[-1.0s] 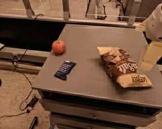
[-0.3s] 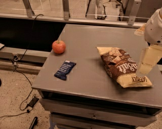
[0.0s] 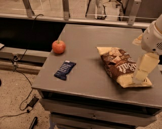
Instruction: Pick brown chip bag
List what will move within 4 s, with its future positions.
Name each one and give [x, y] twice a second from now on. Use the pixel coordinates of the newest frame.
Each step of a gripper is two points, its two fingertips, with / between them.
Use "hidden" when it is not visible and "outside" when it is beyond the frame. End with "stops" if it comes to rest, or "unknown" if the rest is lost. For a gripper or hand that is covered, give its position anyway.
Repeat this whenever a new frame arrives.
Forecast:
brown chip bag: [121, 67] [121, 67] [121, 67] [121, 66] [121, 66] [120, 65] [119, 65] [124, 51] [129, 31]
robot gripper: [136, 82]/[133, 42] [128, 89]/[127, 56] [124, 90]/[124, 62] [122, 87]/[122, 66] [120, 84]/[120, 70] [121, 79]/[121, 68] [122, 74]/[122, 66] [130, 51]/[130, 45] [138, 29]/[138, 24]

